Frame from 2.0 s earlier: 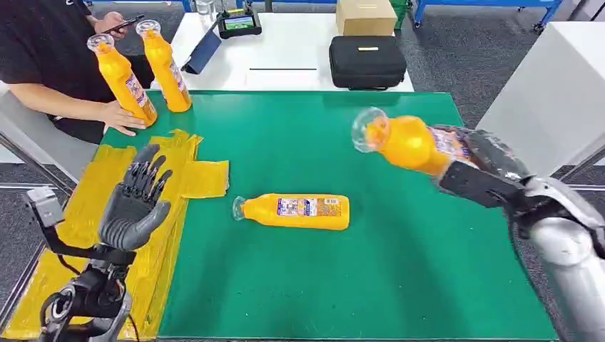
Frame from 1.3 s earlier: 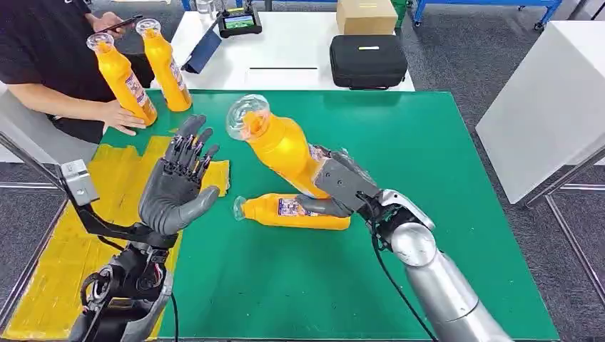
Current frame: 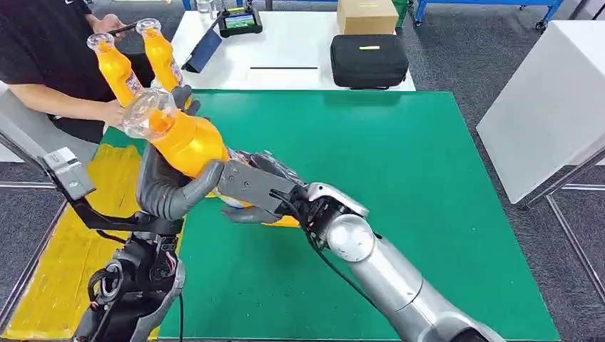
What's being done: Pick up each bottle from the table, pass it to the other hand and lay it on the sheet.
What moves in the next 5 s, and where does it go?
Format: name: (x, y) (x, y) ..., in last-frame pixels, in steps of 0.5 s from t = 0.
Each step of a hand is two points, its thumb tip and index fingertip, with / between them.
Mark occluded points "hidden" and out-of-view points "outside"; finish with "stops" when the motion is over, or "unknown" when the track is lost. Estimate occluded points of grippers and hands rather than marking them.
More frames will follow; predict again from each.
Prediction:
orange juice bottle: (196, 153) (192, 163) (191, 164) (130, 176) (132, 201) (153, 215) (188, 221) (202, 223) (202, 223) (202, 223) (161, 209)
left robot hand: (219, 163)/(198, 102) (215, 170)/(207, 129) (215, 170)/(206, 130) (156, 172)/(133, 135) (169, 204)/(152, 166) (186, 223)/(178, 188) (206, 232)/(211, 204) (214, 240)/(230, 214) (163, 195)/(176, 161) (135, 172)/(163, 136) (133, 171)/(169, 135)
right robot hand: (223, 212)/(232, 152) (216, 225)/(228, 167) (217, 226)/(229, 167) (280, 219)/(279, 158) (313, 217)/(315, 154) (328, 218)/(332, 156) (330, 221)/(335, 162) (332, 222)/(337, 166) (332, 223)/(339, 169) (328, 217)/(327, 163) (312, 229)/(309, 178)
human hand on the left: (127, 107)/(142, 121) (128, 107)/(143, 121) (128, 107)/(143, 121) (129, 108)/(145, 122) (129, 108)/(145, 122) (129, 108)/(145, 122) (129, 108)/(145, 122) (128, 108)/(143, 123) (111, 116)/(122, 123) (129, 162)/(130, 187) (132, 194)/(125, 217)
human hand on the right: (120, 23)/(125, 33) (122, 25)/(126, 33) (121, 25)/(130, 29) (119, 24)/(126, 33) (119, 26)/(125, 36) (119, 28)/(125, 37) (120, 30)/(125, 38) (122, 32)/(126, 41) (127, 45)/(138, 54) (130, 59)/(139, 69) (132, 54)/(145, 64)

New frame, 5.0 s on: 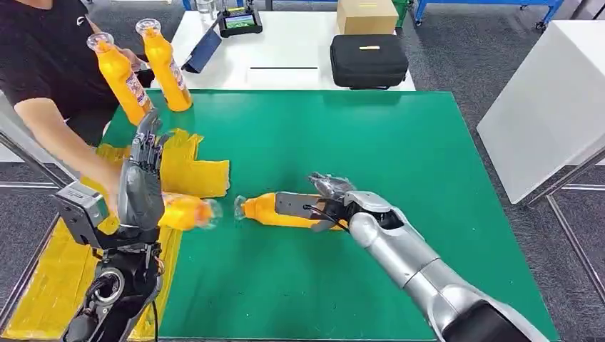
orange juice bottle: (161, 209) (66, 128) (84, 105) (101, 82) (103, 77) stops
orange juice bottle: (294, 210) (292, 215) (302, 217) (313, 219) (291, 169) (288, 149) (258, 130) (232, 140) (209, 158) (186, 176) (158, 197)
left robot hand: (133, 171)/(169, 135) (116, 181)/(160, 149) (113, 181)/(164, 155) (110, 181)/(167, 160) (175, 204)/(200, 165) (237, 220)/(232, 156) (243, 199)/(228, 139) (235, 193)/(220, 140) (229, 193)/(212, 146) (222, 193)/(204, 153) (193, 214)/(184, 170)
right robot hand: (312, 229)/(309, 178) (321, 248)/(314, 201) (332, 250)/(326, 204) (342, 252)/(339, 207) (316, 220)/(326, 167) (307, 209)/(326, 153) (277, 200)/(301, 141) (256, 205)/(274, 148) (238, 214)/(249, 160) (221, 223)/(224, 172) (281, 237)/(278, 180)
human hand on the left: (132, 194)/(125, 217) (76, 145)/(95, 169) (92, 130)/(102, 148) (108, 114)/(108, 126) stops
human hand on the right: (132, 54)/(145, 64) (130, 40)/(138, 48) (129, 35)/(137, 43) (128, 31)/(136, 38) (125, 29)/(133, 35) stops

